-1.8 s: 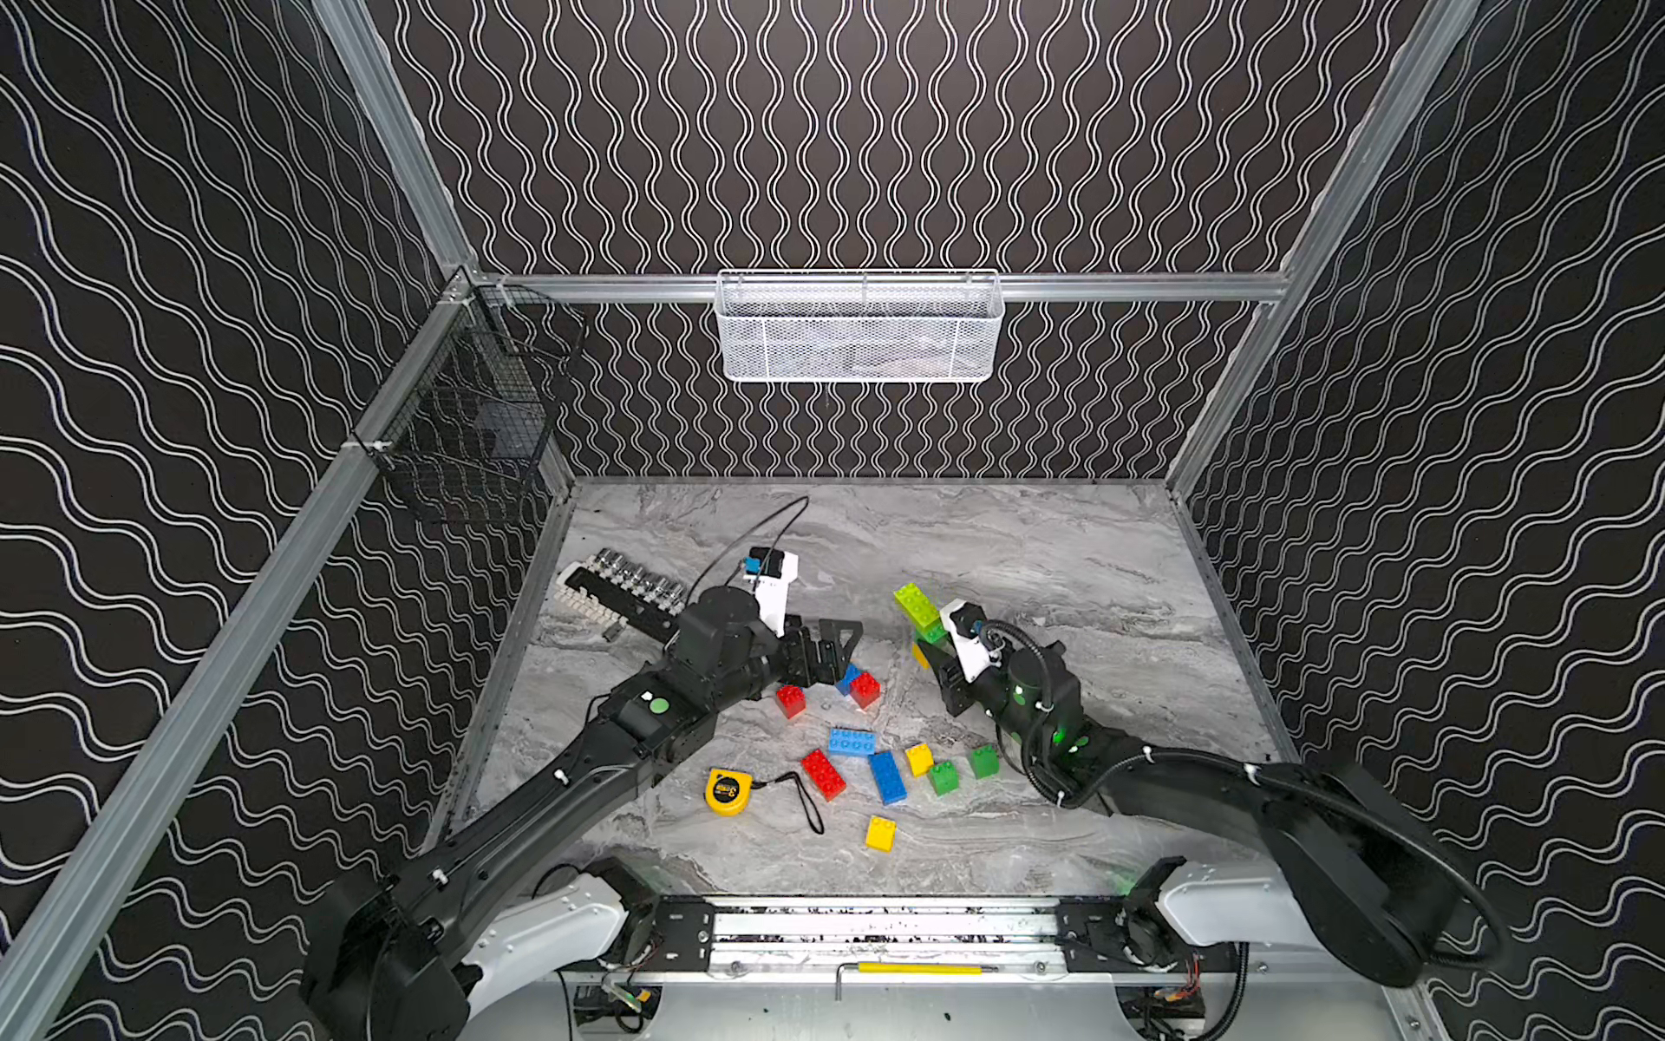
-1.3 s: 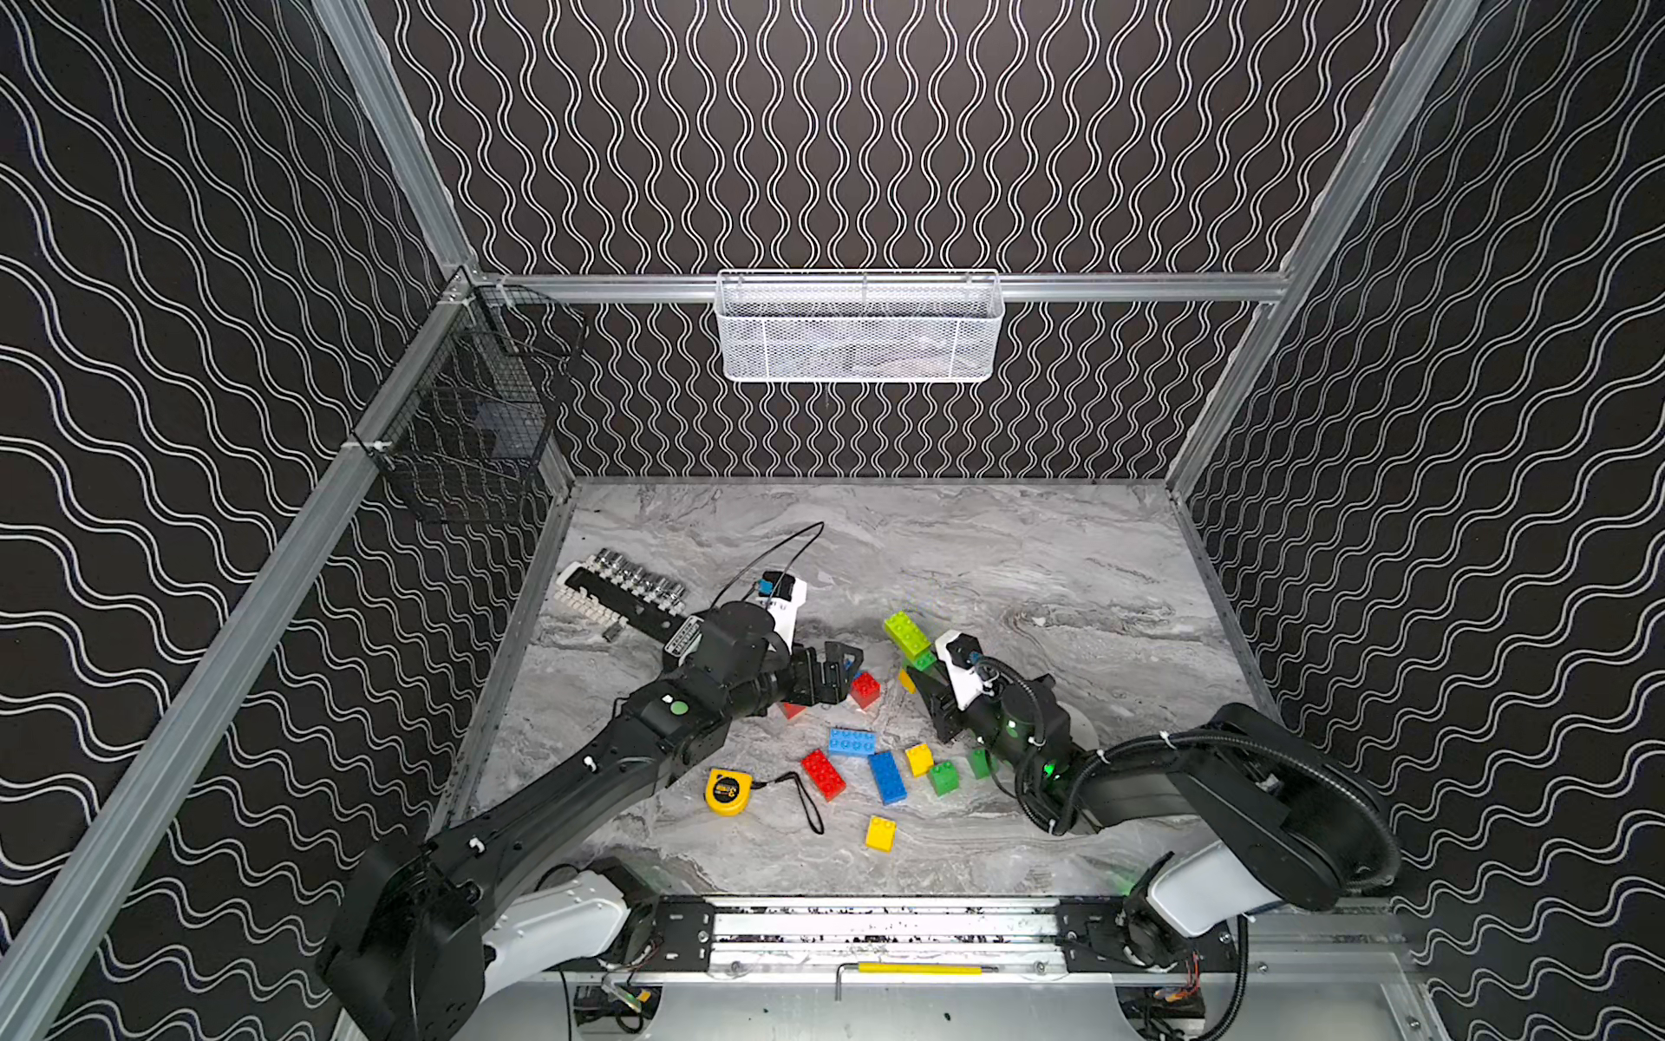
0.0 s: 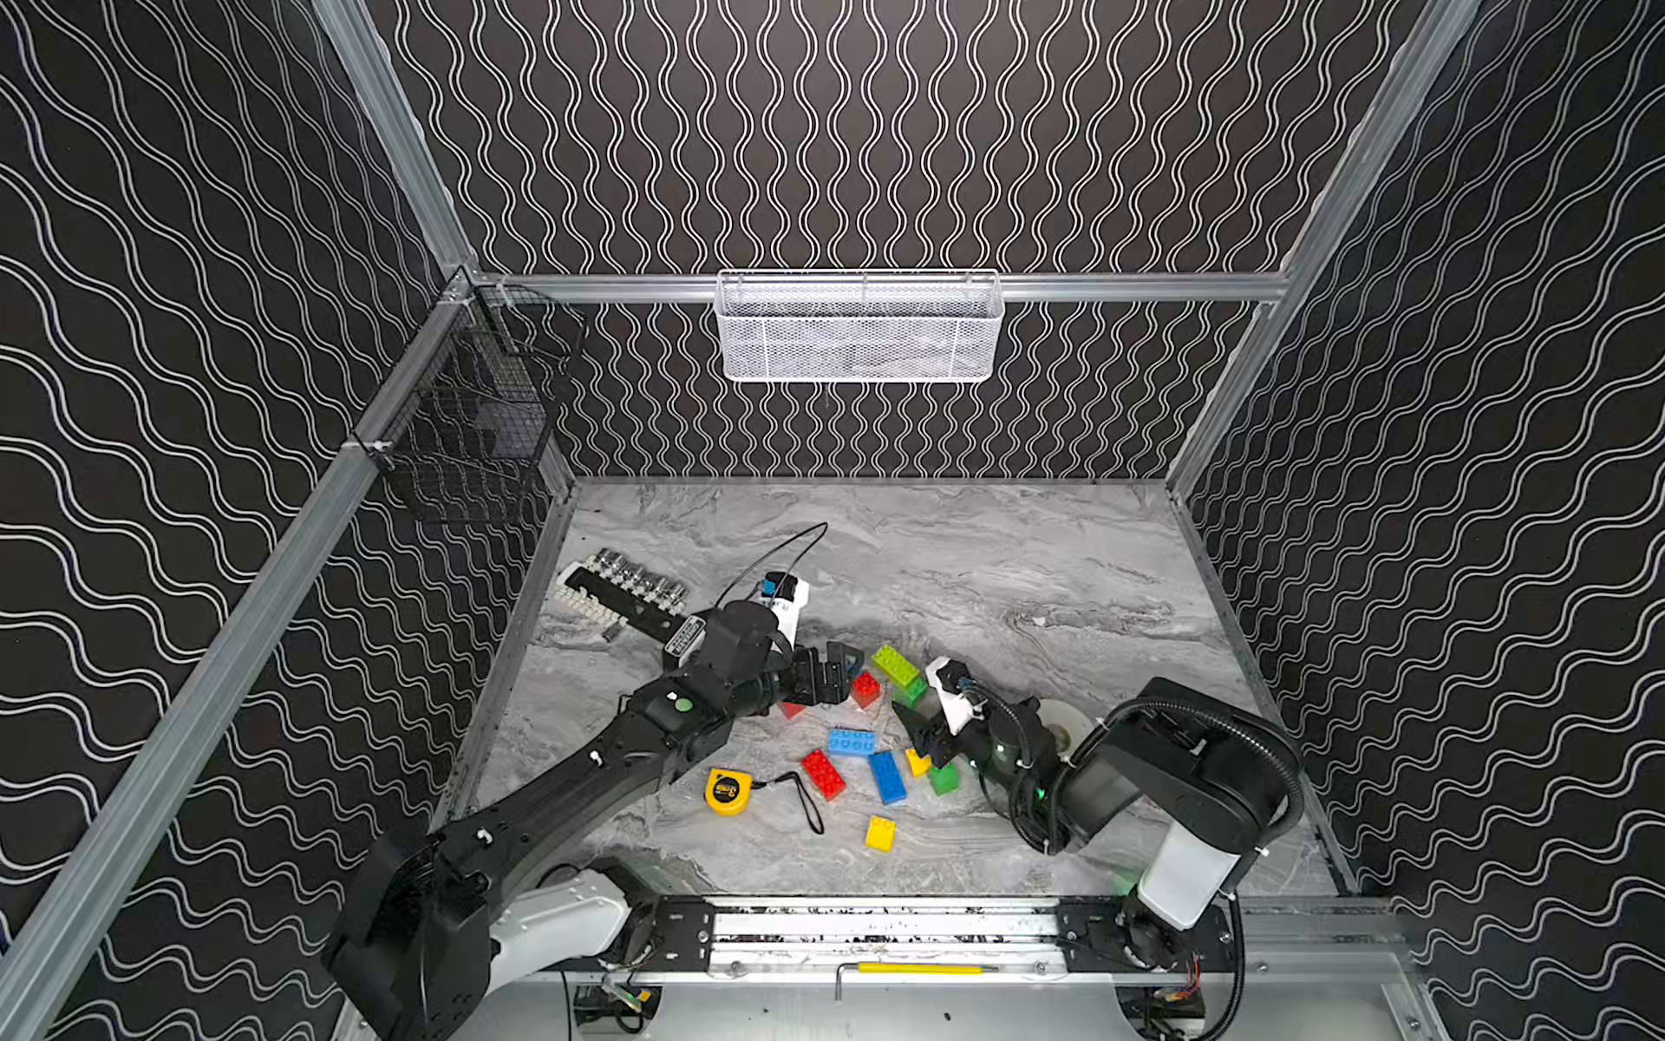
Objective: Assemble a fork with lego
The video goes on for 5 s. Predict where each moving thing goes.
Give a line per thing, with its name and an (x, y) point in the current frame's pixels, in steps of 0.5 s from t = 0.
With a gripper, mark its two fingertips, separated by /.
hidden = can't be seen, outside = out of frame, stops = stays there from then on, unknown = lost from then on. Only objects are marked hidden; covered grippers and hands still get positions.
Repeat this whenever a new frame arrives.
long dark blue lego brick: (887, 776) (887, 776) (887, 776) (887, 776) (887, 776) (887, 776) (887, 776) (889, 774) (913, 748) (937, 712) (943, 694)
robot's left gripper: (805, 650)/(862, 656) (776, 660)/(835, 665) (745, 694)/(799, 686) (777, 717)/(821, 714) (779, 745)/(822, 745) (778, 742)/(822, 741) (778, 743)/(821, 743) (779, 741)/(823, 741) (790, 711)/(834, 712) (825, 640)/(863, 639) (854, 631)/(877, 628)
robot's right gripper: (894, 704)/(927, 677) (909, 681)/(948, 653) (875, 712)/(905, 674) (861, 754)/(893, 737) (865, 761)/(894, 750) (865, 762)/(893, 752) (870, 765)/(895, 756) (872, 767)/(892, 759) (883, 747)/(902, 738) (927, 689)/(943, 677) (919, 684)/(934, 671)

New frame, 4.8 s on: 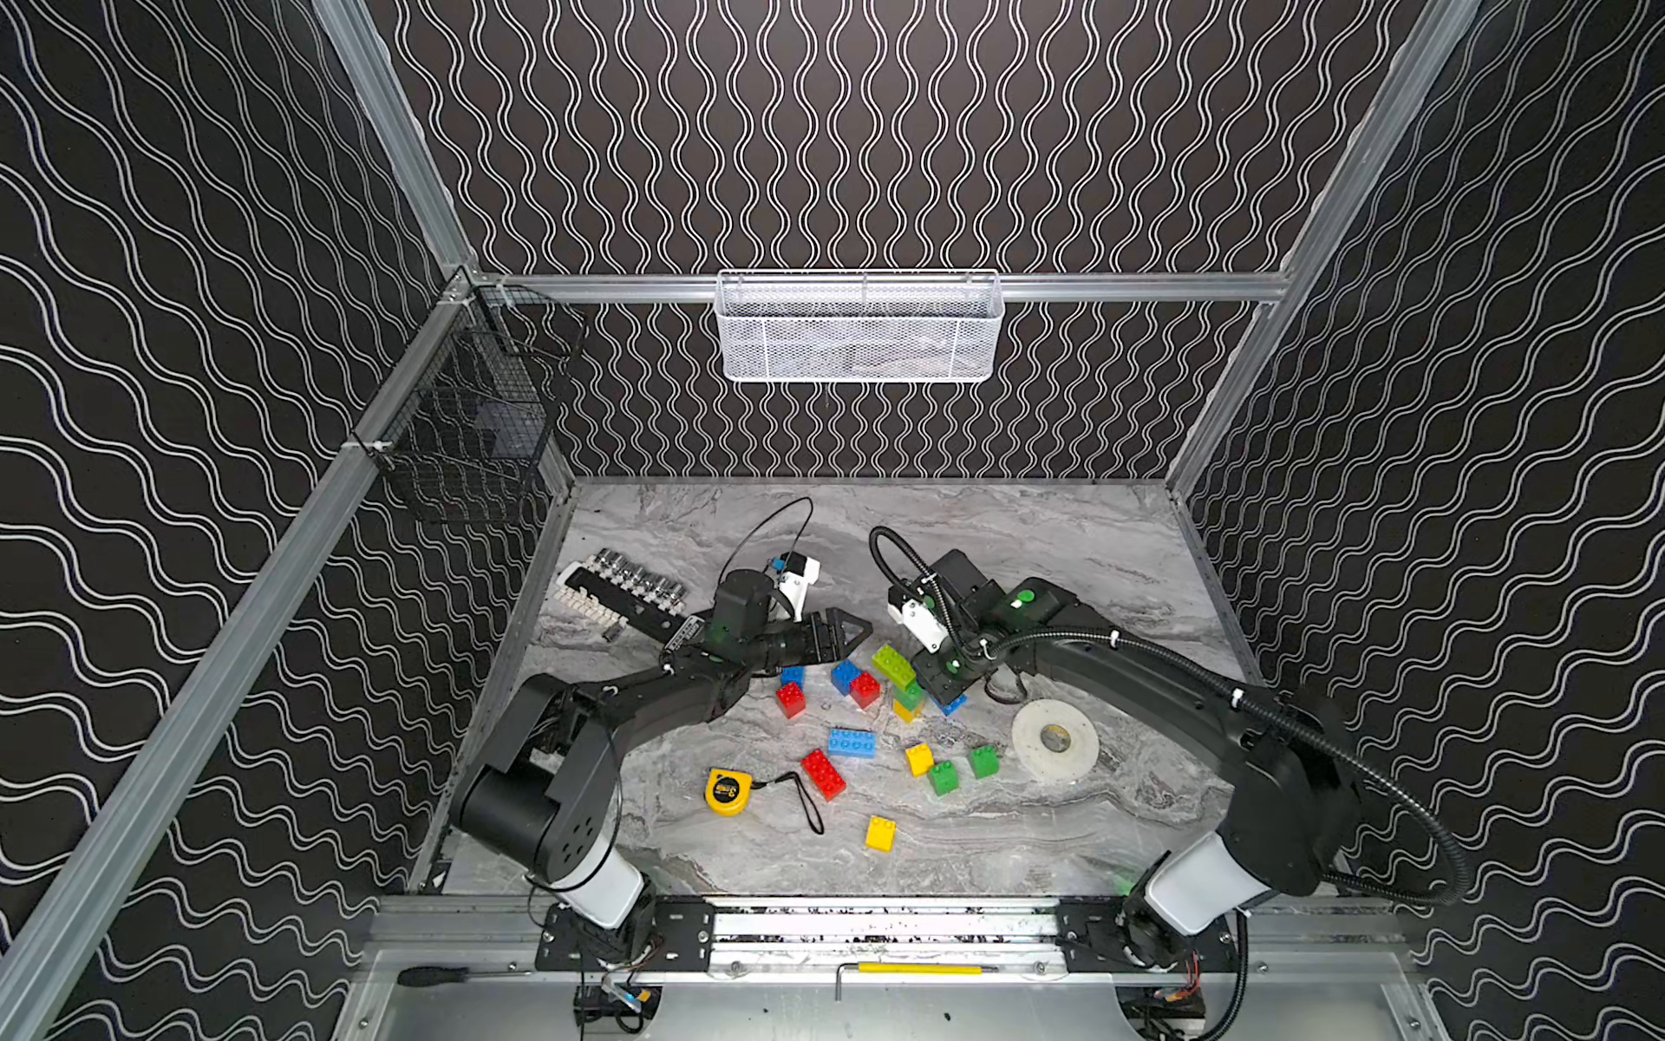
robot's left gripper: (842, 631)/(871, 627) (859, 638)/(879, 635) (868, 645)/(885, 642) (875, 646)/(890, 643) (876, 645)/(891, 643) (877, 646)/(892, 644) (875, 650)/(892, 647) (875, 649)/(893, 646) (840, 631)/(882, 630) (779, 665)/(831, 668) (721, 707)/(772, 696)
robot's right gripper: (921, 682)/(936, 669) (918, 691)/(932, 677) (912, 693)/(927, 679) (911, 695)/(925, 681) (910, 695)/(924, 681) (910, 695)/(924, 682) (909, 696)/(923, 683) (888, 696)/(933, 655) (927, 692)/(985, 669) (914, 717)/(946, 701) (842, 760)/(866, 744)

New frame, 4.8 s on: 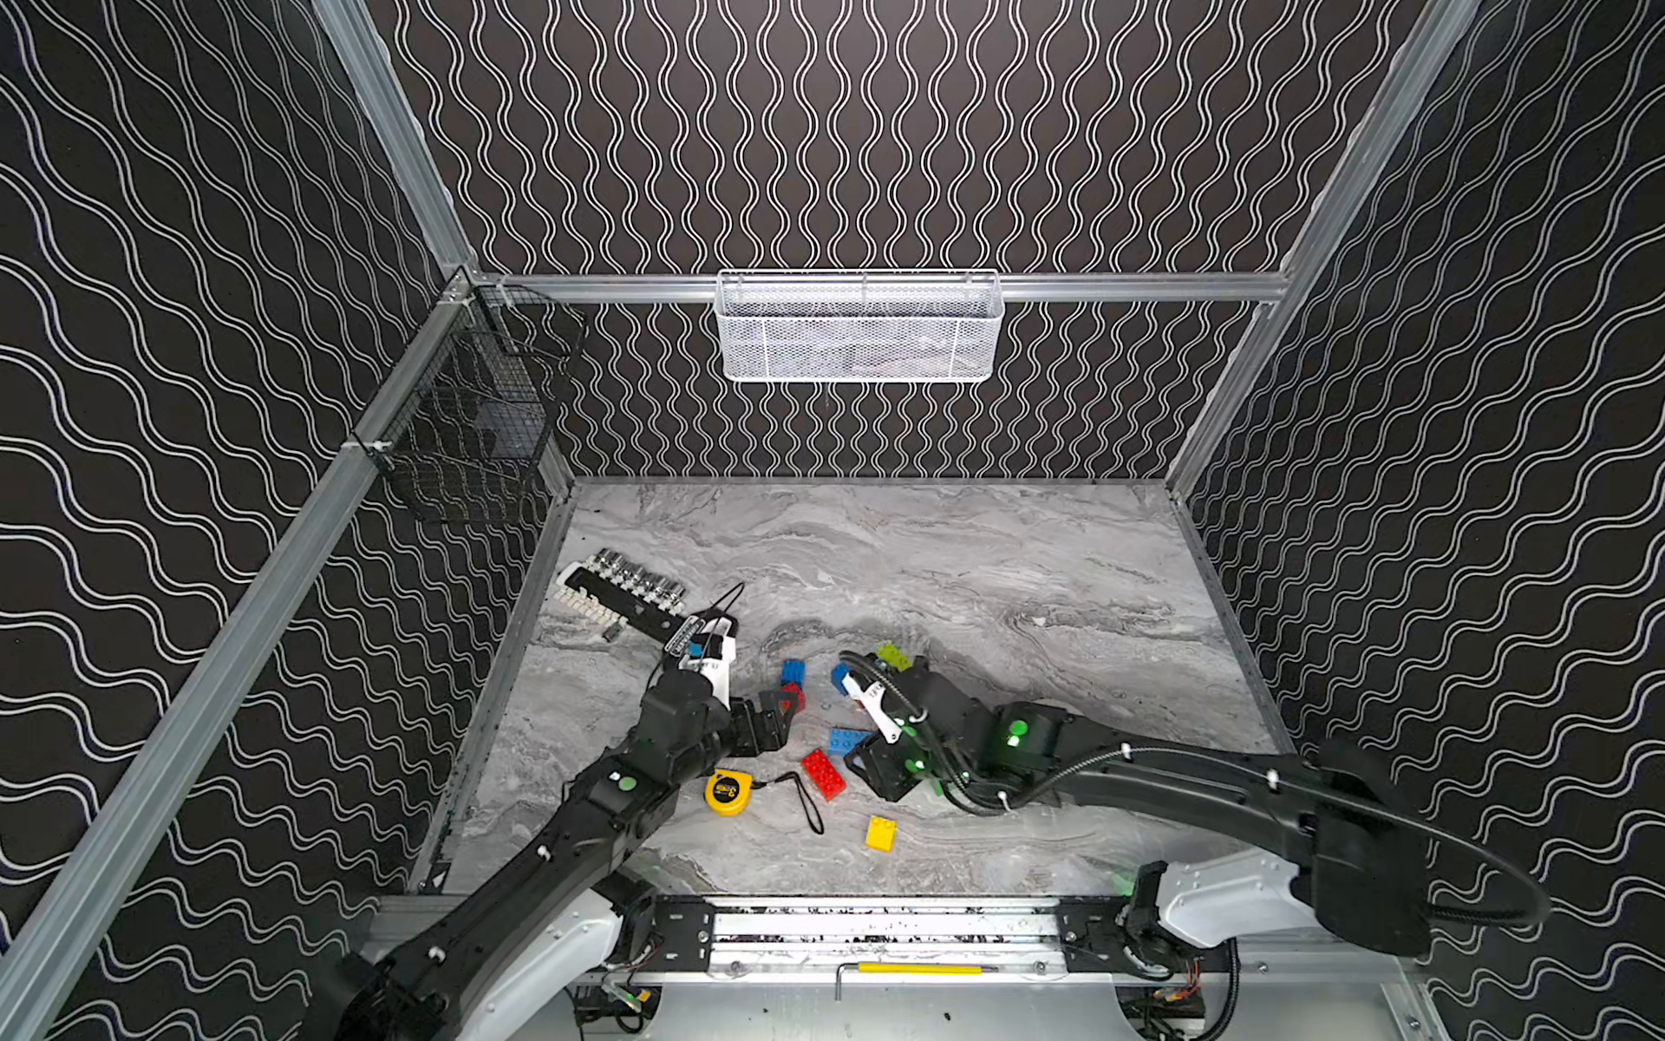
small red lego brick: (791, 697) (791, 697) hidden hidden hidden (900, 664) (915, 668) hidden hidden hidden hidden
robot's left gripper: (744, 701)/(795, 698) (701, 706)/(745, 684) (684, 699)/(716, 670) (687, 699)/(719, 671) (690, 693)/(721, 667) (814, 680)/(854, 678) (836, 677)/(879, 679) stops
robot's right gripper: (847, 760)/(871, 743) (810, 708)/(837, 697) (776, 701)/(809, 687) (783, 702)/(805, 690) (782, 689)/(799, 680) (884, 668)/(900, 656) (908, 668)/(922, 652) stops

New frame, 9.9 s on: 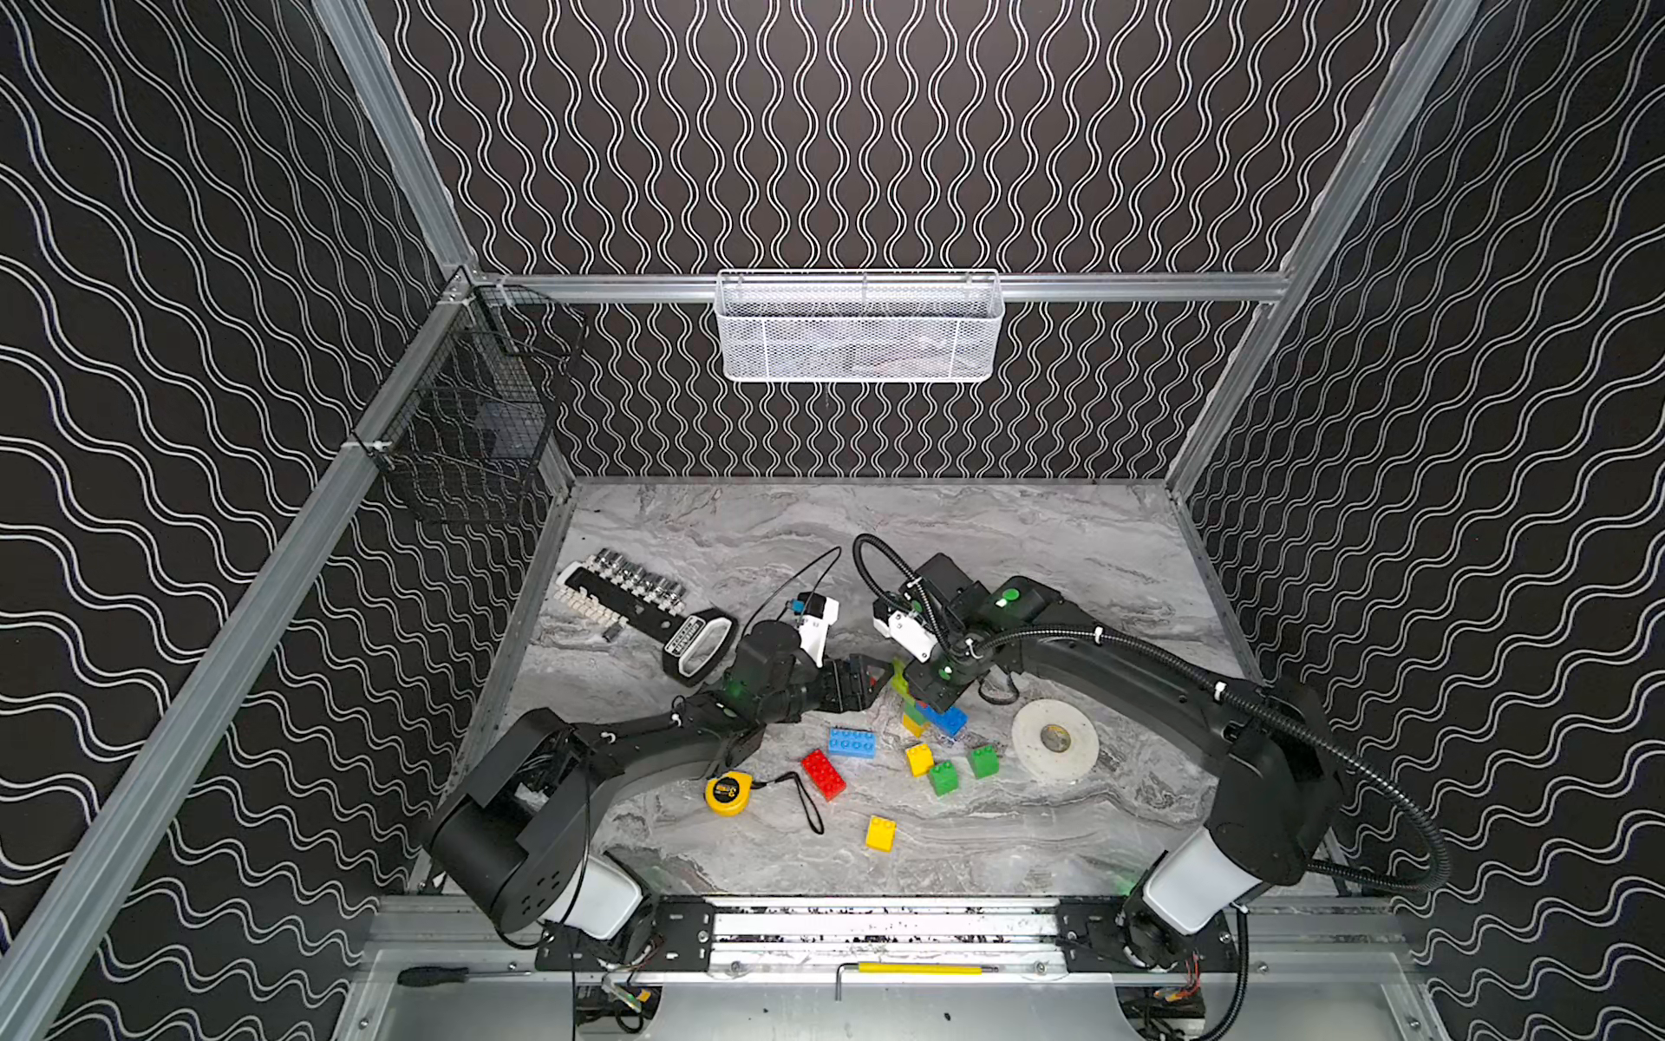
small green lego brick: (983, 760) (983, 760) (983, 760) (983, 760) hidden hidden hidden hidden (991, 763) (996, 733) (992, 692)
robot's left gripper: (852, 667)/(892, 669) (852, 664)/(892, 666) (852, 676)/(897, 689) (865, 725)/(914, 748) (867, 721)/(915, 742) (868, 721)/(916, 742) (868, 722)/(915, 743) (868, 722)/(915, 743) (869, 709)/(916, 730) (876, 653)/(919, 669) (900, 649)/(931, 660)
robot's right gripper: (918, 700)/(932, 685) (904, 706)/(942, 667) (959, 706)/(1007, 686) (979, 758)/(1015, 757) (969, 755)/(1001, 752) (963, 760)/(990, 756) (973, 757)/(997, 754) (972, 759)/(999, 756) (977, 751)/(998, 749) (999, 716)/(1021, 716) (978, 670)/(999, 659)

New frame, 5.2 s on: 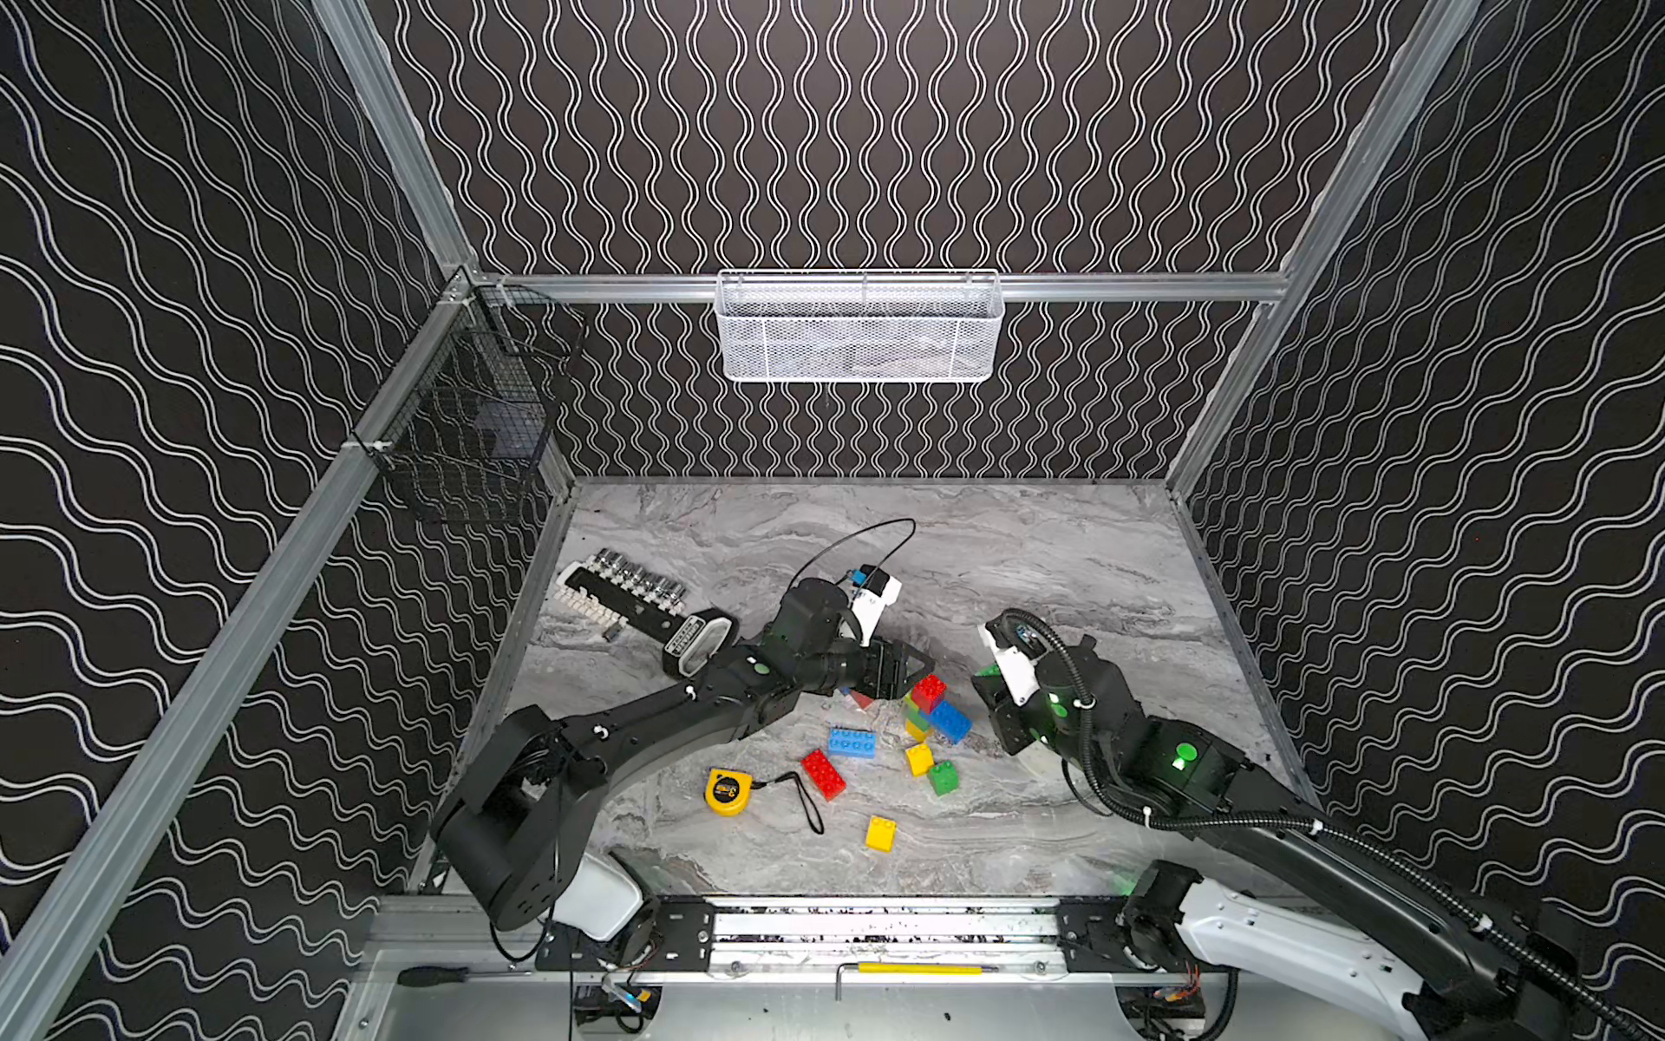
small green lego brick: (989, 679) (976, 703) (973, 710) (971, 710) (965, 708) (960, 705) (955, 708) (960, 713) hidden hidden hidden
robot's right gripper: (974, 680)/(994, 667) (963, 713)/(978, 695) (963, 716)/(977, 699) (960, 719)/(974, 701) (954, 716)/(969, 701) (950, 714)/(966, 700) (946, 716)/(963, 704) (945, 714)/(963, 703) (938, 710)/(955, 699) (932, 707)/(949, 696) (919, 697)/(936, 685)

